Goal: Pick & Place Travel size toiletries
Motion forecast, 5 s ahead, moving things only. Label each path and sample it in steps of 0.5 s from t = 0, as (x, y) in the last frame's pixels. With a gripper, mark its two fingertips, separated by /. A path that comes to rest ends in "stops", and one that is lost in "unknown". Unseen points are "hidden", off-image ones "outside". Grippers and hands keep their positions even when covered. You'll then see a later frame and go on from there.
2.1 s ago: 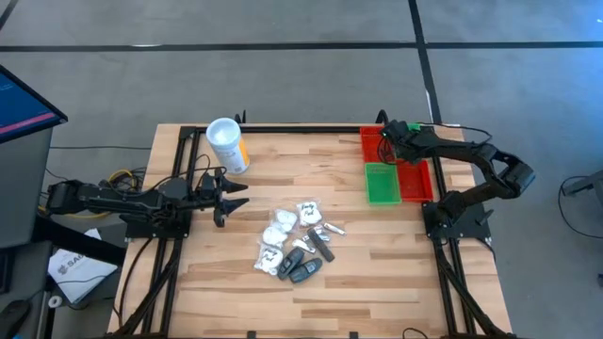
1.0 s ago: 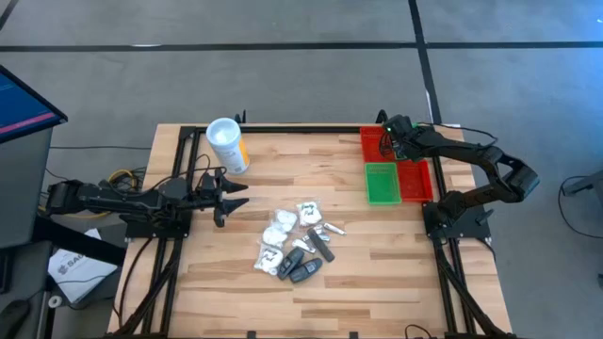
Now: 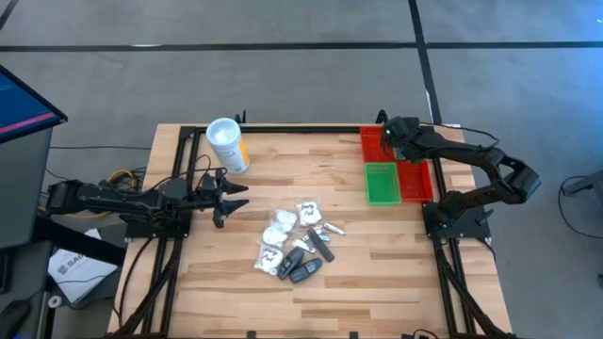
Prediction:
white toiletry in clear packet: (285, 219) (285, 219) (285, 219) (285, 219) (285, 219) (285, 219) (285, 218) (283, 201) (289, 186) (298, 181) (315, 187)
robot's left gripper: (249, 189)/(249, 200) (256, 205)/(256, 216) (272, 220)/(270, 233) (278, 218)/(278, 231) (278, 222)/(277, 230) (277, 220)/(277, 225) (278, 219)/(278, 219) (275, 199)/(275, 199) (280, 184)/(280, 184) (288, 181)/(288, 181) (309, 187)/(309, 187)
robot's right gripper: (402, 136)/(411, 137) (384, 142)/(392, 141) (378, 146)/(385, 144) (377, 146)/(384, 144) (376, 145)/(383, 144) (372, 146)/(379, 143) (371, 146)/(378, 144) (354, 156)/(360, 152) (335, 169)/(339, 163) (333, 176)/(336, 168) (333, 181)/(335, 173)

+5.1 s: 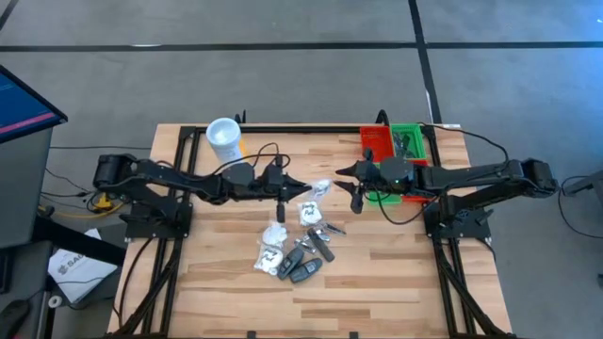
white toiletry in clear packet: (319, 188) (323, 189) (321, 189) (320, 189) (325, 185) (344, 163) (356, 150) (371, 142) (374, 139) stops
robot's right gripper: (333, 181)/(335, 173) (333, 188)/(335, 180) (335, 194)/(336, 185) (328, 190)/(329, 185) (332, 188)/(332, 187) (351, 164)/(351, 164) (362, 150)/(362, 150) (377, 141)/(377, 141) (378, 139)/(378, 139) stops

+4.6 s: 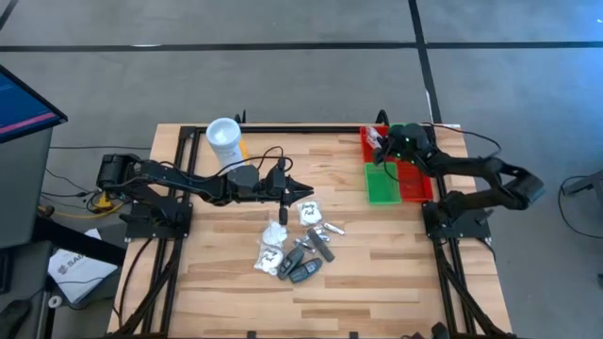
robot's left gripper: (314, 189)/(314, 192) (314, 189)/(314, 191) (314, 189)/(314, 192) (314, 189)/(314, 192) (314, 189)/(314, 192) (314, 189)/(314, 191) (314, 189)/(314, 192) (310, 201)/(311, 203) (288, 236)/(287, 238) (267, 242)/(265, 248) (258, 234)/(255, 246)
robot's right gripper: (376, 138)/(376, 138) (376, 137)/(376, 137) (377, 134)/(379, 133) (379, 128)/(382, 126) (382, 125)/(386, 123) (379, 124)/(387, 121) (360, 136)/(366, 131) (342, 171)/(346, 164) (340, 181)/(343, 174) stops

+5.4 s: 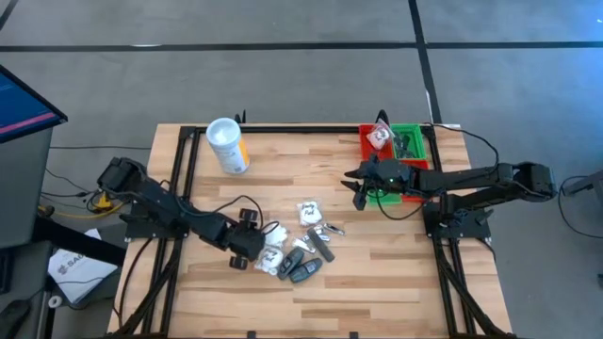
white toiletry in clear packet: (274, 234) (277, 232) (279, 230) (282, 228) (287, 226) (293, 221) (299, 213) (305, 206) stops
robot's left gripper: (259, 234)/(256, 245) (261, 232)/(261, 242) (266, 232)/(266, 239) (267, 236)/(267, 236) (276, 232)/(276, 232) (277, 215)/(277, 215) (286, 204)/(286, 204) (292, 200)/(292, 200) stops
robot's right gripper: (340, 182)/(343, 175) (341, 182)/(343, 175) (341, 182)/(343, 176) (341, 182)/(344, 176) (340, 184)/(343, 178) (335, 197)/(336, 190) (333, 203)/(333, 195) (328, 202)/(329, 193) (309, 213)/(309, 204) (311, 207)/(311, 207) (313, 203)/(313, 203)

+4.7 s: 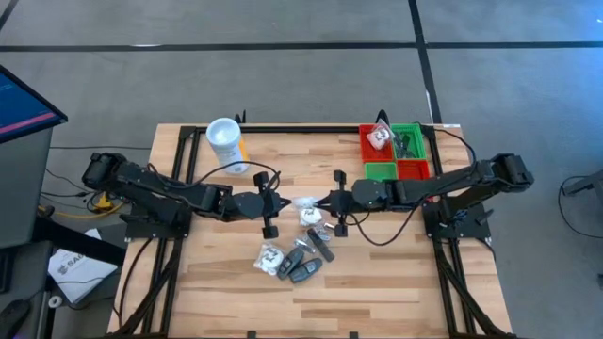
white toiletry in clear packet: (304, 202) (305, 202) (312, 202) (328, 185) (345, 168) (361, 152) (377, 140) (374, 136) (370, 132) stops
robot's right gripper: (313, 205)/(313, 205) (315, 202)/(315, 202) (321, 200)/(321, 200) (324, 177)/(324, 177) (340, 159)/(340, 159) (365, 150)/(365, 150) (380, 139)/(380, 139) (377, 134)/(377, 134) (375, 131)/(375, 131) (371, 135)/(371, 135) (371, 138)/(371, 138)

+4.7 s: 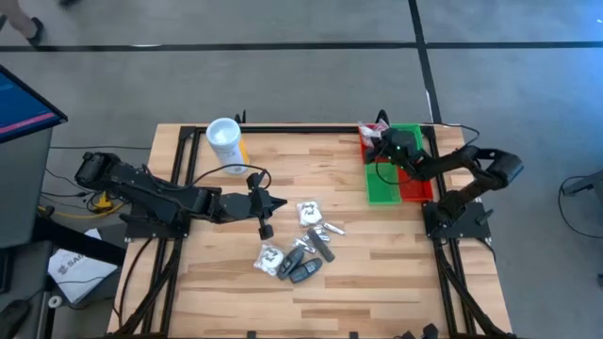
robot's left gripper: (287, 201)/(287, 201) (287, 201)/(287, 201) (287, 201)/(287, 201) (287, 201)/(287, 201) (288, 203)/(288, 203) (287, 227)/(287, 228) (269, 236)/(270, 243) (260, 244)/(263, 250) (257, 253)/(261, 257) (263, 259)/(266, 263) (264, 262)/(264, 262)
robot's right gripper: (370, 138)/(370, 138) (373, 138)/(374, 138) (373, 140)/(378, 138) (386, 140)/(391, 138) (384, 139)/(388, 137) (368, 151)/(372, 148) (358, 168)/(362, 164) stops

